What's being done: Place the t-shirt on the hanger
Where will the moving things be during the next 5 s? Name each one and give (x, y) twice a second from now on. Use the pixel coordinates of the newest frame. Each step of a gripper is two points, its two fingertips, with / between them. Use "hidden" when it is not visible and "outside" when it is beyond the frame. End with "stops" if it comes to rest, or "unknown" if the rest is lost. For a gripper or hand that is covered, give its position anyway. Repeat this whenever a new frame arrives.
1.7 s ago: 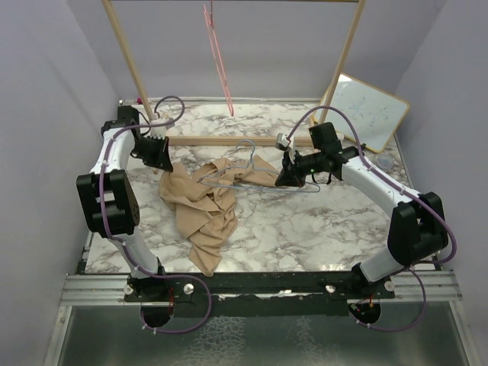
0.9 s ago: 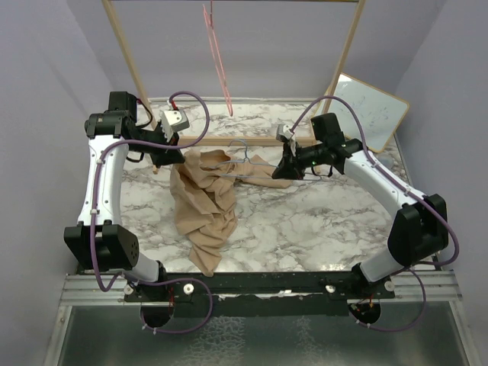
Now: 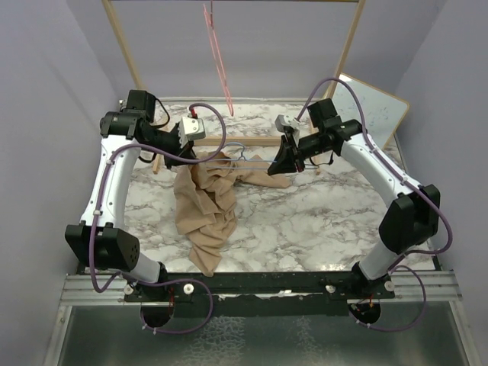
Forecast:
blue wire hanger: (253, 161) (253, 162) (252, 161) (256, 152) (264, 137) (288, 89) (302, 56) (305, 41) (301, 39) (304, 46) (312, 52)
robot's left gripper: (198, 161)/(198, 162) (202, 161)/(203, 162) (216, 163)/(216, 164) (214, 167)/(215, 168) (213, 163)/(213, 164) (215, 154)/(215, 155) (216, 154)/(217, 154) (219, 154)/(219, 155) (220, 154)/(220, 155) (218, 159)/(218, 160) (204, 180)/(205, 181)
robot's right gripper: (267, 173)/(267, 172) (268, 177)/(267, 176) (265, 173)/(264, 172) (273, 165)/(273, 165) (283, 146)/(283, 145) (296, 110)/(297, 109) (320, 56)/(321, 56) (310, 53)/(311, 52) (300, 52)/(301, 52) (282, 67)/(298, 61) (269, 122)/(281, 113)

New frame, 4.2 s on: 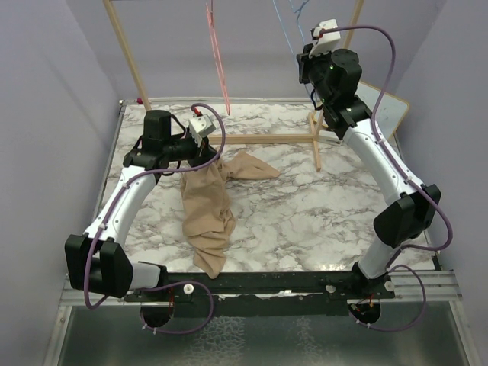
blue wire hanger: (299, 42) (307, 48) (304, 57) (230, 79) (204, 67) (223, 36) (249, 24) (272, 31) (276, 94) (276, 130) (276, 130)
pink wire hanger: (217, 55) (215, 59) (214, 84) (223, 147) (220, 135) (214, 91) (227, 65) (241, 44) (240, 28) (244, 31) (244, 31)
wooden clothes rack: (236, 69) (233, 76) (227, 88) (201, 105) (200, 94) (210, 73) (224, 61) (237, 52) stops
robot's left gripper: (220, 155)/(220, 156) (213, 168)/(213, 169) (201, 184)/(202, 185) (202, 177)/(202, 178) (205, 167)/(206, 168) (208, 161)/(208, 162) (210, 152)/(210, 153) (216, 119)/(216, 120) (217, 124)/(217, 125) (217, 133)/(218, 133) (218, 139)/(218, 140)
robot's right gripper: (296, 56)/(298, 55) (279, 84)/(293, 76) (260, 139)/(270, 131) (243, 143)/(252, 136) (244, 113)/(252, 107) (240, 74)/(247, 70) (263, 57)/(273, 55) (265, 60)/(276, 58) (264, 78)/(276, 76) (278, 106)/(290, 104) (265, 135)/(277, 134)

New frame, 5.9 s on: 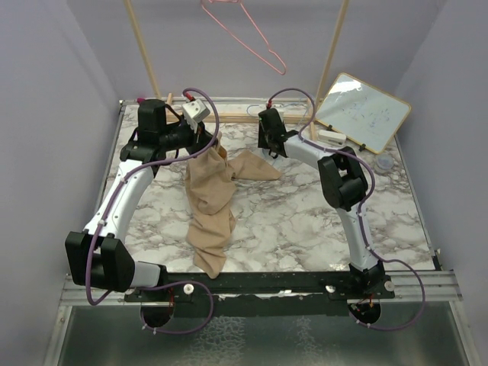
blue wire hanger: (276, 130) (282, 131) (286, 134) (298, 129) (311, 105) (316, 59) (313, 42) (317, 48) (318, 51) (305, 46) (289, 39)
robot's right gripper: (262, 142)/(271, 142) (270, 146)/(271, 146) (271, 133)/(272, 133) (286, 142)/(287, 142) (301, 118)/(302, 118) (301, 76)/(302, 76) (287, 54)/(288, 54) (293, 67)/(294, 67) (293, 69)/(294, 69) (279, 77)/(279, 77) (265, 47)/(265, 48)

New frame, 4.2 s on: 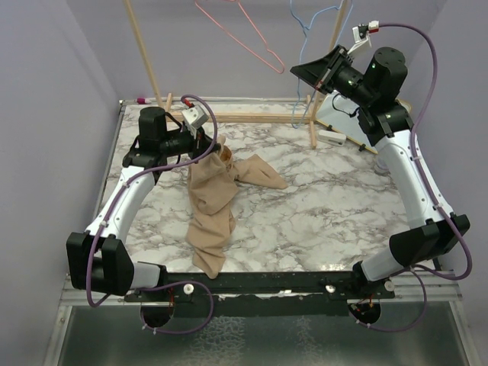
blue wire hanger: (316, 51) (300, 44) (283, 36) (282, 27) (285, 29) (287, 28) (288, 24) (292, 23) (296, 25) stops
robot's left gripper: (221, 145)/(221, 146) (221, 146)/(221, 146) (221, 148)/(221, 148) (221, 148)/(221, 149) (221, 151)/(222, 152) (221, 151)/(222, 152) (221, 153)/(222, 154) (221, 155)/(222, 156) stops
robot's right gripper: (291, 70)/(291, 71) (278, 75)/(278, 75) (262, 43)/(262, 44) (267, 27)/(268, 28) (270, 28)/(270, 28) (273, 24)/(273, 25) (279, 12)/(279, 12) (277, 18)/(277, 19) (279, 19)/(279, 19) (279, 23)/(279, 26) (290, 36)/(300, 46)

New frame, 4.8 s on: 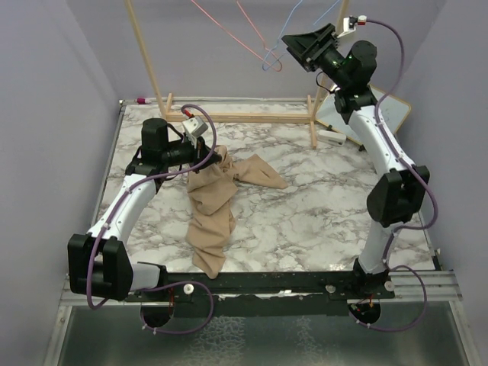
tan t-shirt: (218, 202) (218, 200) (218, 198) (218, 199) (218, 201) (220, 196) (229, 176) (249, 141) (266, 125) (263, 151) (258, 186)
robot's left gripper: (221, 157)/(222, 157) (220, 163)/(220, 163) (213, 147)/(213, 148) (212, 155)/(213, 156) (212, 157)/(213, 158) (213, 158)/(213, 158) (211, 125)/(211, 126) (210, 62)/(210, 63) (205, 53)/(206, 55) (212, 137)/(212, 138) (224, 175)/(224, 176)
robot's right gripper: (284, 38)/(287, 47) (302, 75)/(322, 83) (286, 140)/(309, 142) (249, 157)/(268, 155) (226, 155)/(242, 153) (230, 157)/(231, 157) (275, 116)/(276, 116) (330, 82)/(331, 82) (348, 76)/(350, 76) (326, 135)/(327, 135) (313, 192)/(314, 192)

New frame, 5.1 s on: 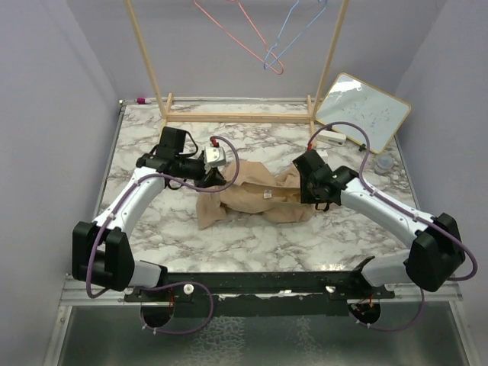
tan t-shirt: (257, 194) (261, 194) (265, 194) stops
robot's left gripper: (226, 181)/(226, 182) (229, 171)/(229, 172) (230, 173)/(229, 174) (230, 170)/(230, 175) (229, 170)/(229, 181) (222, 172)/(223, 173) (221, 167)/(221, 168) (220, 168)/(220, 169) (221, 173)/(221, 174) (223, 175)/(223, 176) (224, 176)/(224, 177)
robot's right gripper: (307, 197)/(315, 197) (271, 172)/(288, 162) (244, 182)/(251, 165) (241, 168)/(241, 167) (243, 166)/(244, 166) (246, 171)/(247, 170) (249, 174)/(256, 160) (267, 96)/(288, 85) (260, 27)/(286, 27) (275, 24)/(296, 29) (294, 38)/(307, 42)

